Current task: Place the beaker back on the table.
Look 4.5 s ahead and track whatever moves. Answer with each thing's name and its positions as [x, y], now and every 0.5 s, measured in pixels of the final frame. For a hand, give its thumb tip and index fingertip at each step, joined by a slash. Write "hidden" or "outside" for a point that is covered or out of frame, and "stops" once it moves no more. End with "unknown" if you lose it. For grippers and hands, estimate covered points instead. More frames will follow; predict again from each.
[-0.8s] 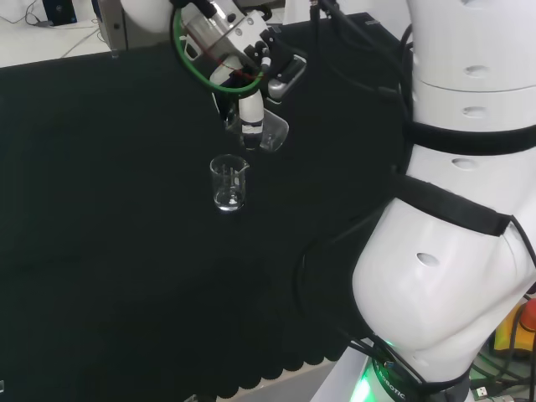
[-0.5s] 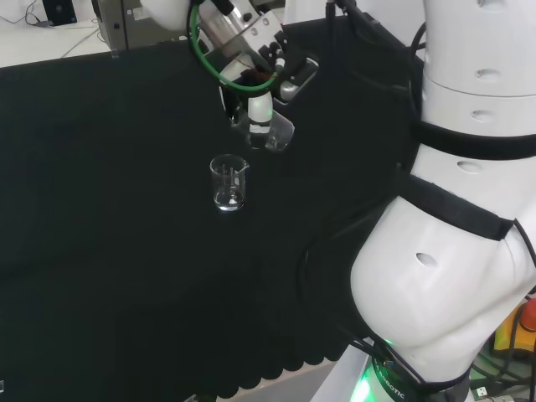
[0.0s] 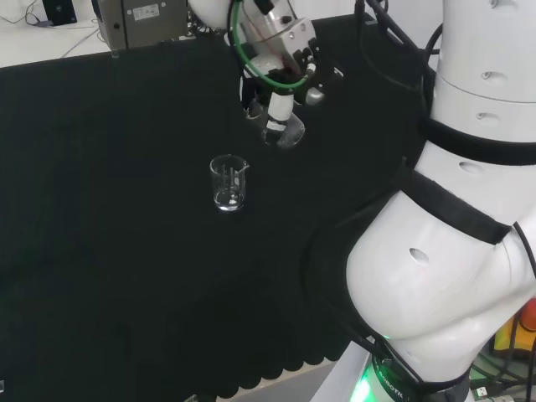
clear glass beaker: [276, 124] [282, 111] [287, 120] [288, 126] [284, 132] [283, 136] [280, 138] [275, 140] stops
five-fingered robot hand: [270, 141]/[250, 114] [277, 130]/[259, 100] [283, 136]/[267, 106] [284, 142]/[269, 111] [281, 148]/[266, 118] [280, 152]/[265, 121] [278, 153]/[263, 124] [274, 151]/[257, 121] [270, 143]/[250, 108] [268, 137]/[245, 100]

